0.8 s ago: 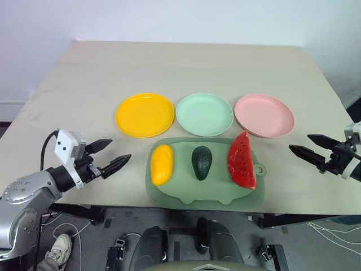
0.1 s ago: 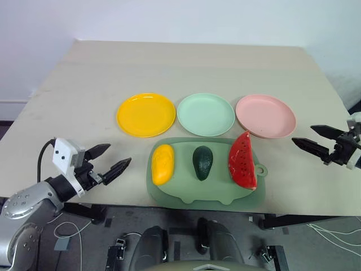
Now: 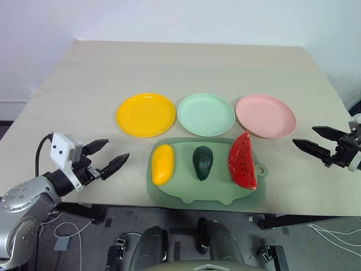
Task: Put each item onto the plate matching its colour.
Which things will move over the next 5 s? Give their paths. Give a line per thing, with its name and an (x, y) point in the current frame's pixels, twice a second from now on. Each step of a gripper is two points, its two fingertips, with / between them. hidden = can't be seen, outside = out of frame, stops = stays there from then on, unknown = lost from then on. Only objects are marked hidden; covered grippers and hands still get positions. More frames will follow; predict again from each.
red watermelon slice: (242, 161) (242, 161) (242, 161) (243, 162) (256, 130) (265, 108) stops
dark green avocado: (202, 163) (202, 163) (202, 163) (202, 163) (202, 163) (202, 163) (202, 163) (202, 163) (202, 163) (202, 157) (201, 150)
left gripper: (109, 140)/(130, 153) (117, 142)/(135, 155) (119, 143)/(137, 156) (118, 143)/(137, 156) (115, 141)/(134, 154) (112, 141)/(133, 154) (110, 139)/(131, 152) (114, 136)/(134, 149) (112, 138)/(133, 151) (112, 140)/(132, 152) (111, 141)/(132, 153)
right gripper: (292, 140)/(311, 128) (269, 138)/(291, 127) (244, 152)/(265, 139) (233, 163)/(249, 149) (246, 131)/(259, 116) (255, 111)/(266, 94) (273, 90)/(289, 77) (205, 150)/(220, 134) (199, 156)/(214, 142) (200, 157)/(213, 142) (201, 158)/(212, 143)

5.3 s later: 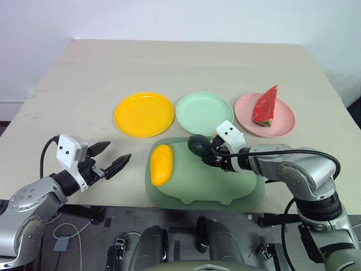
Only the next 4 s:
dark green avocado: (201, 147) (207, 108) (211, 116) (214, 117) stops
yellow mango: (162, 165) (162, 165) (162, 165) (162, 165) (160, 156) (156, 135) (151, 113) stops
left gripper: (111, 142)/(131, 154) (111, 140)/(132, 152) (115, 138)/(136, 149) (137, 139)/(157, 150) (155, 143)/(174, 155) (149, 126)/(167, 136) (143, 108)/(161, 117) (121, 112)/(142, 119) (90, 125)/(117, 132)
right gripper: (201, 159)/(211, 143) (208, 121)/(217, 104) (215, 118)/(229, 101) (225, 109)/(245, 90) (226, 112)/(245, 92) (228, 116)/(247, 96) (230, 121)/(249, 101) (237, 131)/(254, 113) (253, 141)/(271, 126)

